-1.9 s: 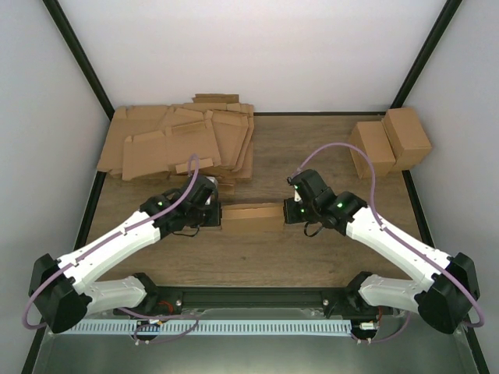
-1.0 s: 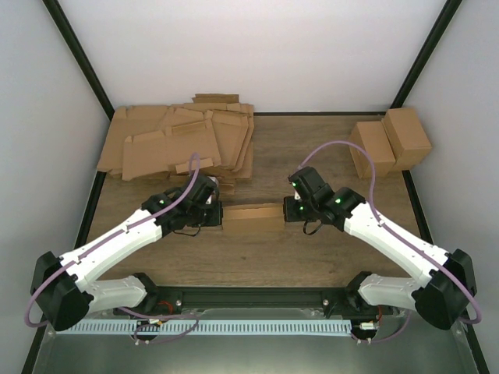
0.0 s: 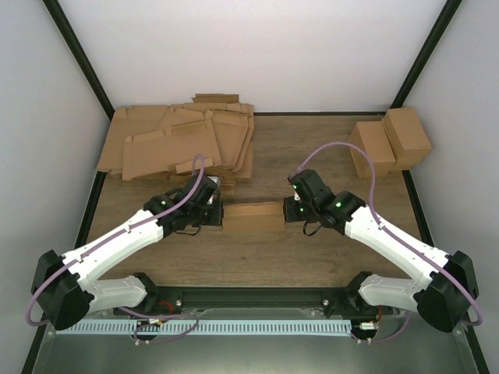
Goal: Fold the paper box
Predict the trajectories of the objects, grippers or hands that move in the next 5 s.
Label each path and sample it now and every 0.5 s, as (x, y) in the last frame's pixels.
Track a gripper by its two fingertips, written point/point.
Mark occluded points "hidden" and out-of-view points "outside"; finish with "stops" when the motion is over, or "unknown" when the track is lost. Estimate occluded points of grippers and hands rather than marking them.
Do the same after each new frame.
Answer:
robot's left gripper: (221, 213)/(221, 213) (220, 215)/(220, 215) (221, 215)/(224, 215) (215, 219)/(226, 219) (214, 213)/(229, 213) (210, 211)/(225, 204) (206, 222)/(216, 204) (214, 220)/(221, 202) (219, 218)/(224, 202) (222, 216)/(225, 203) (223, 215)/(226, 205)
robot's right gripper: (286, 208)/(286, 208) (284, 209)/(284, 209) (281, 215)/(290, 215) (278, 219)/(298, 218) (275, 216)/(299, 214) (283, 201)/(302, 205) (287, 205)/(306, 219) (283, 205)/(299, 220) (281, 207)/(293, 222) (281, 205)/(291, 220) (284, 205)/(291, 218)

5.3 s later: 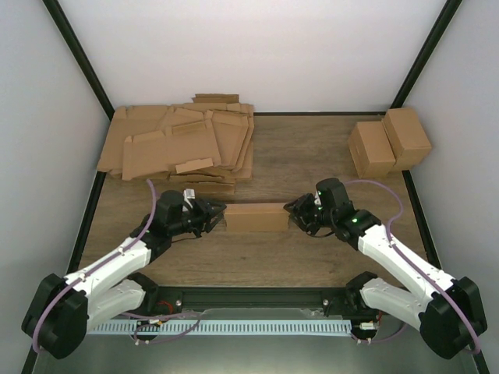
robot's left gripper: (223, 214)/(226, 206) (226, 212)/(227, 209) (224, 214)/(227, 209) (220, 192)/(221, 190) (249, 195)/(249, 195) (239, 200)/(239, 200) (239, 204)/(239, 204) (236, 194)/(239, 191) (217, 196)/(238, 192) (236, 190)/(253, 215) (240, 199)/(245, 219)
robot's right gripper: (285, 207)/(290, 215) (287, 207)/(290, 212) (286, 206)/(295, 218) (291, 186)/(300, 194) (272, 191)/(272, 191) (284, 193)/(284, 193) (282, 201)/(282, 201) (285, 185)/(287, 186) (292, 175)/(298, 177) (295, 175)/(302, 176) (298, 183)/(305, 184)

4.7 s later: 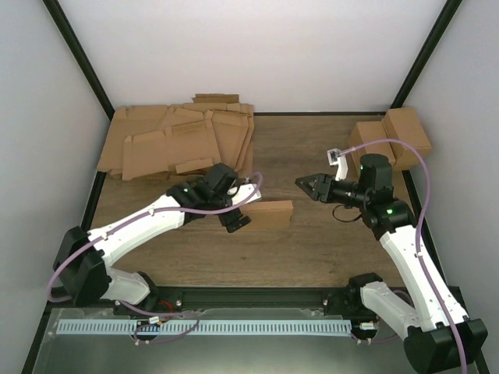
brown cardboard box with flaps: (260, 216) (261, 214) (287, 217) (324, 220) (358, 211) (359, 211) (359, 211) (359, 211) (363, 209) (371, 204) (378, 196)
robot's left gripper: (238, 193)/(249, 220) (241, 203)/(244, 215) (252, 208)/(254, 217) (307, 214)/(307, 222) (339, 202)/(342, 230) (307, 209)/(321, 239) (262, 204)/(285, 223) (251, 204)/(275, 220) (248, 205)/(272, 220) (243, 203)/(267, 219) (243, 204)/(266, 220)
robot's right gripper: (297, 181)/(304, 182) (298, 184)/(306, 184) (307, 178)/(316, 180) (381, 156)/(395, 161) (382, 163)/(398, 170) (355, 171)/(372, 179) (324, 221)/(347, 241) (325, 225)/(341, 243) (328, 219)/(340, 234) (336, 213)/(349, 225) (345, 202)/(361, 214)

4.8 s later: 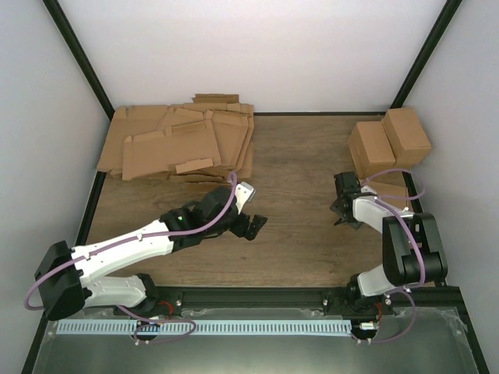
brown cardboard box with flaps: (377, 199) (378, 188) (377, 185) (377, 185) (377, 185) (379, 184) (378, 182) (379, 181) (381, 181) (382, 181) (386, 181)
low closed cardboard box: (372, 150) (370, 144) (369, 143) stops
robot's right gripper: (343, 207)/(358, 219) (344, 190)/(362, 201) (343, 193)/(360, 209) (364, 225)/(364, 225) (370, 217)/(370, 217) (372, 206)/(372, 206) (380, 202)/(380, 202) (381, 204)/(381, 204) (349, 190)/(349, 190) (343, 190)/(343, 190) (350, 183)/(350, 183)

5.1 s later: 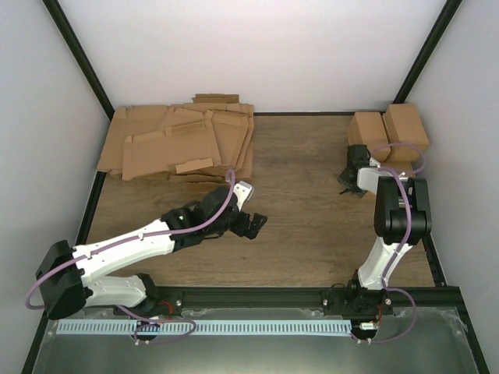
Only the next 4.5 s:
robot's left gripper: (242, 205)/(266, 219) (242, 206)/(267, 220) (242, 206)/(266, 219) (242, 205)/(266, 219) (242, 204)/(267, 218) (242, 205)/(267, 218) (240, 203)/(266, 216) (198, 184)/(227, 188) (156, 196)/(185, 190) (156, 196)/(184, 191)
robot's right gripper: (354, 184)/(354, 184) (352, 184)/(352, 184) (374, 199)/(374, 199) (391, 213)/(391, 213) (388, 210)/(388, 210) (385, 201)/(385, 201) (392, 196)/(393, 197) (330, 163)/(356, 173) (307, 189)/(331, 189) (304, 190)/(328, 190)

